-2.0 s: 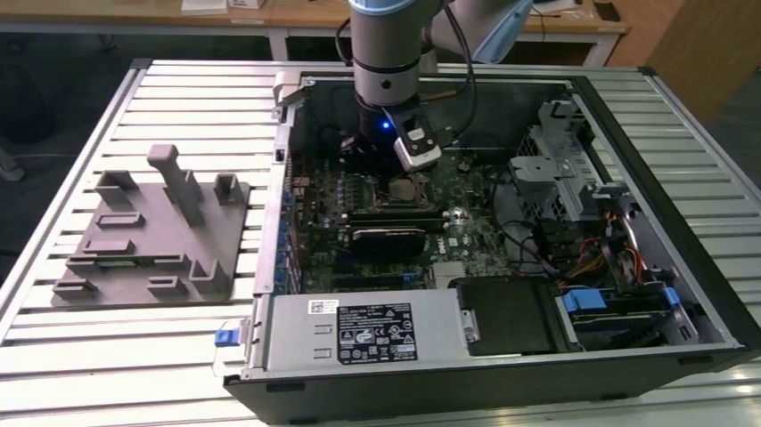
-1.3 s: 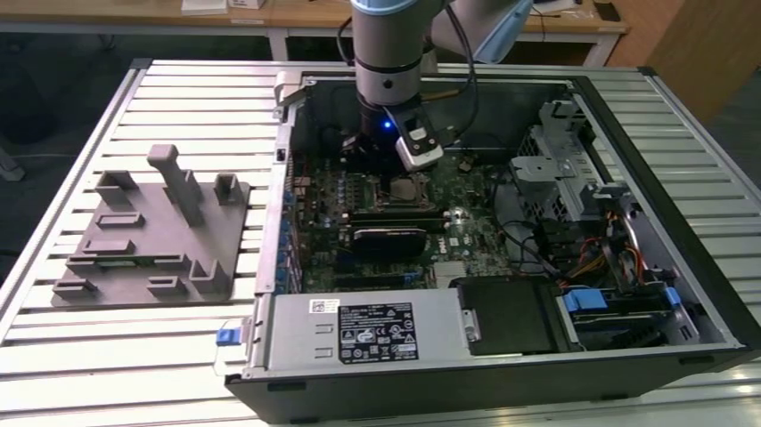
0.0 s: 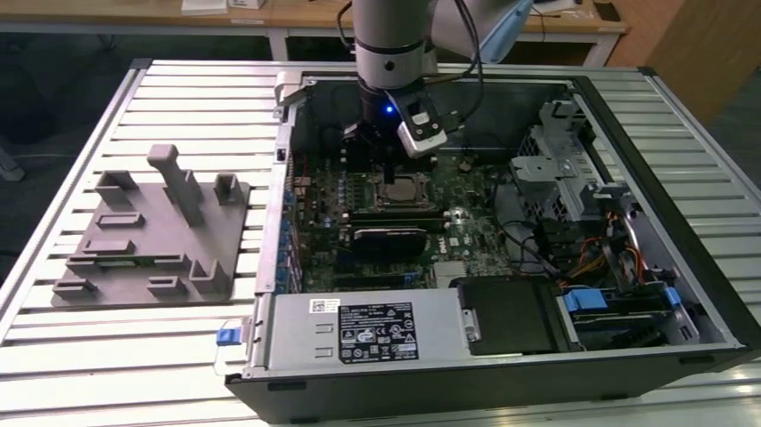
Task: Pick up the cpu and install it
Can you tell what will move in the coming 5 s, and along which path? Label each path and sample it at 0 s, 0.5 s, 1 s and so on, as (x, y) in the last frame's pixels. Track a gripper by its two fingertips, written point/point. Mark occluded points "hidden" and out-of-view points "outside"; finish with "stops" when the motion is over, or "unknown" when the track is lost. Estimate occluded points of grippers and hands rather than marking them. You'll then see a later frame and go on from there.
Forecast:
gripper: (390, 185)/(389, 185) (392, 184)/(391, 184) (401, 184)/(401, 184) (405, 184)/(404, 184) (406, 180)/(405, 180) (406, 177)/(406, 177) (407, 179)/(406, 179) (407, 180)/(406, 180) (407, 180)/(406, 180) (406, 180)/(406, 180) (399, 180)/(398, 180)

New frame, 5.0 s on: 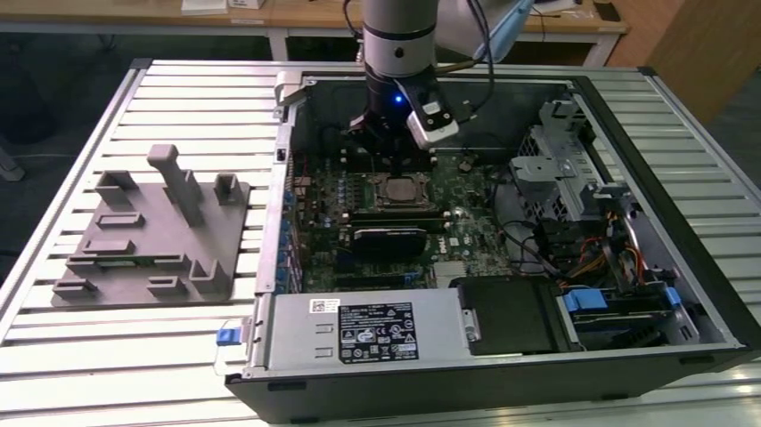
gripper: (399, 180)/(398, 180) (391, 180)/(391, 180) (385, 180)/(385, 180) (378, 180)/(378, 180) (372, 181)/(372, 181) (367, 180)/(367, 180) (366, 179)/(365, 179) (366, 179)/(365, 179) (364, 179)/(364, 179) (362, 177)/(362, 177) (361, 170)/(360, 170)

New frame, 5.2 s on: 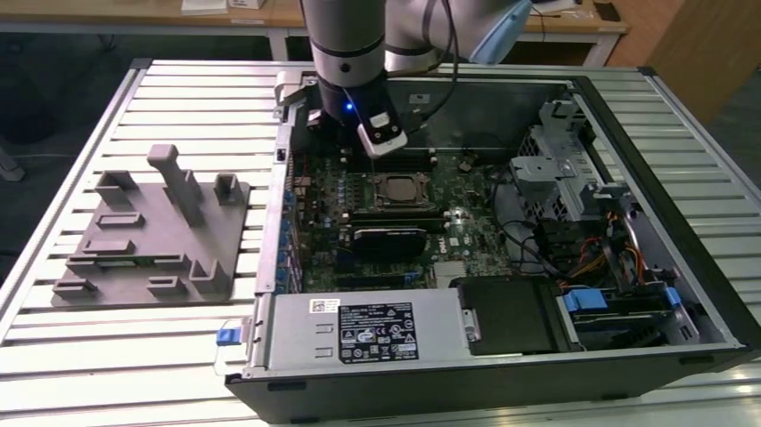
thin metal CPU socket lever: (373, 163) (377, 163) (380, 163) (383, 163) (388, 164) (393, 166) stops
gripper: (360, 167)/(360, 167) (360, 163)/(360, 162) (363, 162)/(363, 162) (370, 161)/(369, 161) (376, 160)/(376, 160) (384, 160)/(384, 160) (391, 160)/(390, 160) (395, 161)/(395, 161) (398, 163)/(397, 163) stops

